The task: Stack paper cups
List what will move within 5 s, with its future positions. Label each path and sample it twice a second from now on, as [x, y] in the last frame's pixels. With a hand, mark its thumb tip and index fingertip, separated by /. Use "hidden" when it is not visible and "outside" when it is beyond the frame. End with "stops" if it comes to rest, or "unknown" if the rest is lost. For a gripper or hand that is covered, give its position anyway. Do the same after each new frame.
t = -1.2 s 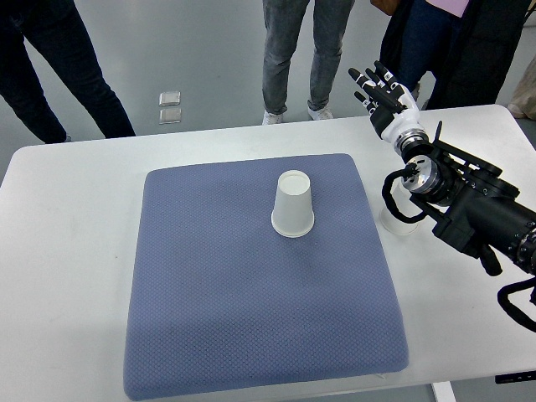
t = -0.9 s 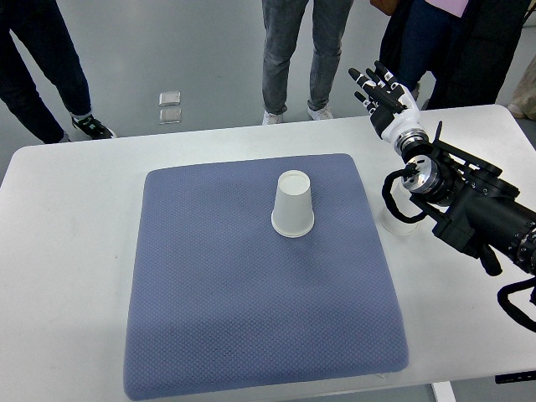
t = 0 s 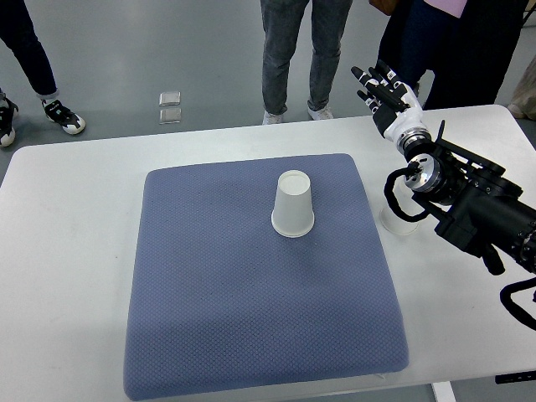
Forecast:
white paper cup: [405, 206] [405, 206] [405, 206] [405, 206] [405, 206] [405, 206] [405, 206] [405, 206] [405, 206] [405, 208] [402, 191]
five-fingered robot hand: [353, 70]/[379, 62] [356, 69]/[371, 37] [359, 69]/[363, 12] [399, 135]/[364, 81] [416, 185]/[367, 141] [421, 207]/[371, 170] [427, 214]/[379, 178] [421, 217]/[377, 184] [417, 215]/[382, 191] [415, 214]/[390, 198] [412, 196]/[386, 180]

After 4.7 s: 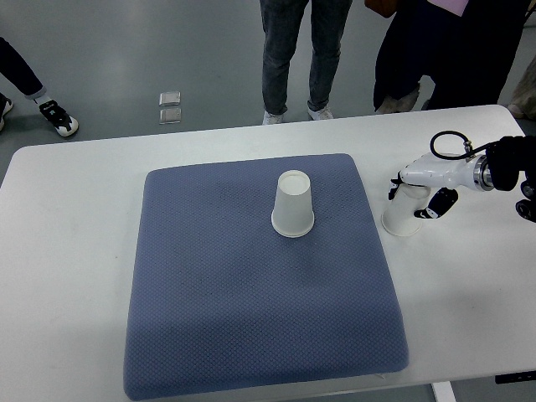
white paper cup: [405, 209] [399, 179] [383, 147] [347, 124] [303, 146] [302, 164] [303, 163] [302, 167] [298, 180] [295, 192] [293, 200]
five-fingered robot hand: [415, 214]/[390, 198] [410, 184]/[383, 168] [394, 152]/[366, 137] [361, 129]/[328, 115] [316, 149]/[281, 138] [315, 168]/[281, 158] [315, 166]/[282, 156] [316, 166]/[282, 154] [316, 167]/[280, 152] [316, 168]/[278, 151] [312, 147]/[277, 120]

